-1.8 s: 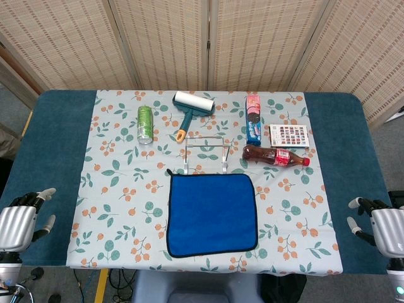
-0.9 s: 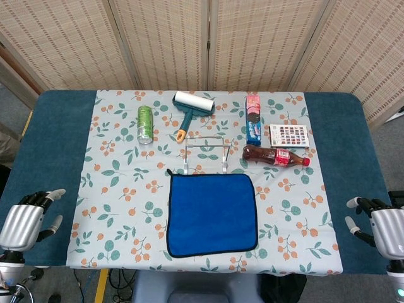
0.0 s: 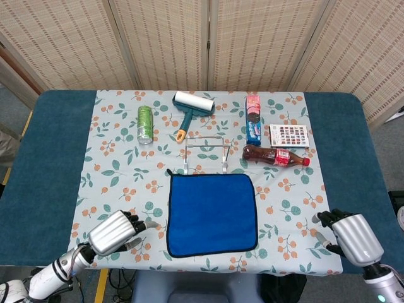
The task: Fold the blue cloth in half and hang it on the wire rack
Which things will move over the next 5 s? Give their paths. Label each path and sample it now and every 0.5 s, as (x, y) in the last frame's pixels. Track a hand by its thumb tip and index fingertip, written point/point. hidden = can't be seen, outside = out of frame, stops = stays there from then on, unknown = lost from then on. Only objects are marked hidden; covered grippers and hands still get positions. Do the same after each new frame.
left robot hand: (140, 239)/(157, 225) (160, 251)/(177, 241) (168, 254)/(182, 247) (169, 254)/(181, 247) (172, 253)/(183, 247) (175, 252)/(186, 246) (178, 251)/(187, 247) (180, 251)/(188, 247) stops
right robot hand: (317, 234)/(313, 220) (301, 241)/(296, 228) (297, 243)/(291, 230) (296, 244)/(291, 231) (297, 244)/(292, 231) (299, 243)/(294, 230) (299, 243)/(294, 230) (291, 245)/(284, 232) (273, 248)/(264, 234) (260, 247)/(249, 236) (256, 246)/(246, 235)

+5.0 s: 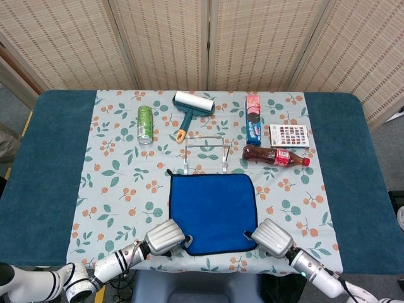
blue cloth with grey backing: (213, 214) (213, 214) (213, 214) (213, 214) (213, 217) (214, 220) (215, 212) (215, 207) (215, 204) stops
left robot hand: (181, 249)/(187, 245) (181, 248)/(187, 244) (180, 247)/(186, 244) (179, 246)/(185, 243) (176, 245)/(182, 243) (173, 251)/(179, 247) (177, 231)/(183, 227) (179, 214)/(184, 209) (178, 202)/(182, 197) (176, 196)/(180, 191) (174, 193)/(180, 185)
right robot hand: (256, 246)/(246, 235) (254, 245)/(244, 235) (252, 244)/(244, 235) (251, 244)/(244, 236) (252, 249)/(245, 241) (256, 254)/(250, 246) (256, 239)/(251, 230) (254, 224)/(250, 215) (251, 214)/(247, 205) (251, 209)/(246, 200) (250, 204)/(246, 196)

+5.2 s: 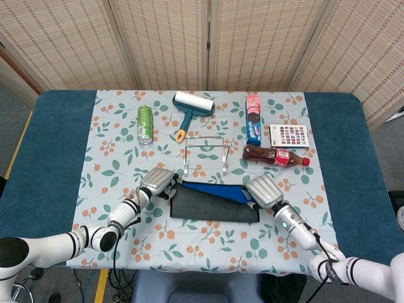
left robot hand: (174, 191)/(180, 182) (171, 191)/(182, 166) (163, 188)/(173, 155) (149, 184)/(156, 150) (123, 179)/(129, 150) (89, 186)/(92, 160) (79, 198)/(80, 169) (78, 200)/(78, 170) stops
right robot hand: (249, 203)/(246, 194) (247, 196)/(241, 183) (252, 195)/(242, 172) (259, 194)/(249, 168) (268, 202)/(255, 182) (274, 211)/(259, 196) (266, 208)/(254, 195) (256, 206)/(244, 196) (254, 206)/(242, 196) (252, 205)/(242, 196) (251, 205)/(241, 196)

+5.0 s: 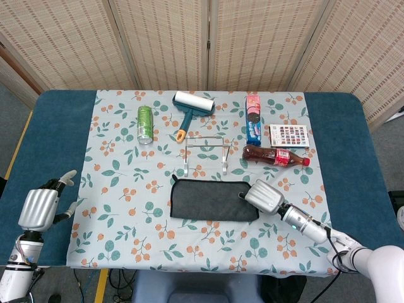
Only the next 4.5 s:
blue cloth with grey backing: (214, 201) (213, 200) (211, 196) (230, 170) (222, 154) (208, 145) (207, 143) (206, 154) stops
left robot hand: (76, 203)/(76, 172) (74, 203)/(74, 171) (73, 201)/(73, 169) (70, 202)/(71, 170) (66, 205)/(66, 173) (62, 206)/(62, 175) (59, 208)/(58, 176) (58, 209)/(57, 177) (57, 205)/(56, 173) (56, 201)/(56, 169)
right robot hand: (251, 205)/(241, 196) (248, 203)/(240, 196) (243, 190)/(235, 183) (238, 156)/(231, 148) (227, 133)/(220, 124) (214, 118)/(207, 109) (208, 111)/(201, 100) (208, 109)/(198, 79) (227, 117)/(215, 87) (298, 148)/(292, 124)

